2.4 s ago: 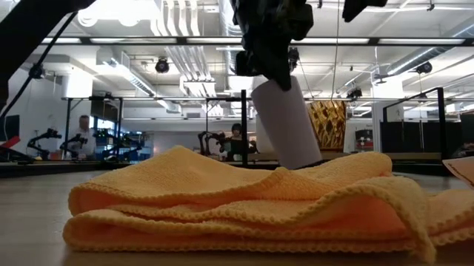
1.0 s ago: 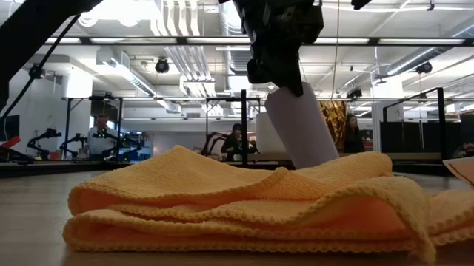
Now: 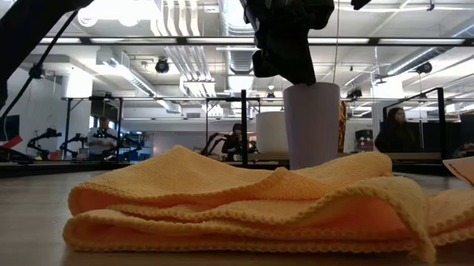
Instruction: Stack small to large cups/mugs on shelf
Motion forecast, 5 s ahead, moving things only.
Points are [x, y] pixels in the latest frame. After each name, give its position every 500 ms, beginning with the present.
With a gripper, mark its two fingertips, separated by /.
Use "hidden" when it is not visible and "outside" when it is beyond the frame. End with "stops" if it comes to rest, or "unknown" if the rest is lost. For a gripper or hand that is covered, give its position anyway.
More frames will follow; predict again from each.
tall lavender cup: [313, 129] [313, 129] [313, 129] [313, 129] [313, 129] [335, 122] [368, 95] [377, 77] [394, 92] [402, 103] [395, 108]
robot's left gripper: [305, 84]/[308, 79] [313, 13]/[315, 5] outside outside stops
robot's right gripper: [353, 6]/[355, 9] outside outside [302, 26]/[304, 32] [311, 83]/[315, 86] [317, 88]/[318, 88] [364, 52]/[364, 52] [370, 42]/[370, 42] [384, 64]/[384, 64] [388, 82]/[388, 82] [380, 88]/[380, 88]

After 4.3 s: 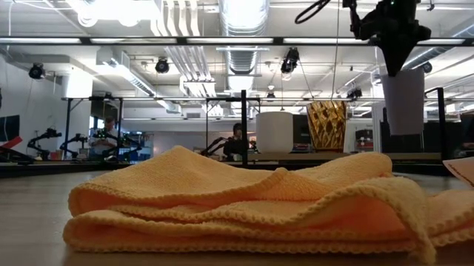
tall lavender cup: [404, 101] [398, 106] [392, 111] [387, 116] [387, 121] [382, 119] [381, 118] [380, 120] stops
robot's right gripper: [392, 76]/[392, 76] [380, 87]/[380, 87] [377, 89]/[377, 89] [376, 91]/[376, 91] [374, 100]/[374, 100] [373, 98]/[373, 98] [370, 92]/[370, 92] [368, 92]/[371, 92] [363, 84]/[366, 85] [354, 28]/[354, 28] outside

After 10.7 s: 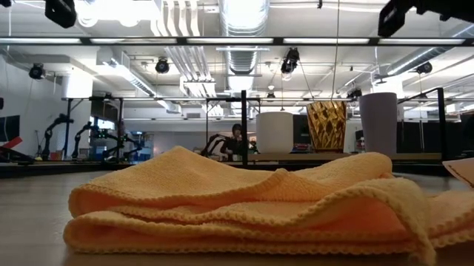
robot's left gripper: outside outside [102, 8]/[102, 8] [110, 27]/[110, 27] [111, 48]/[111, 48] [111, 68]/[111, 68] stops
robot's right gripper: outside outside [388, 14]/[388, 14] [386, 26]/[386, 26] [384, 50]/[384, 50] [382, 61]/[382, 61] stops

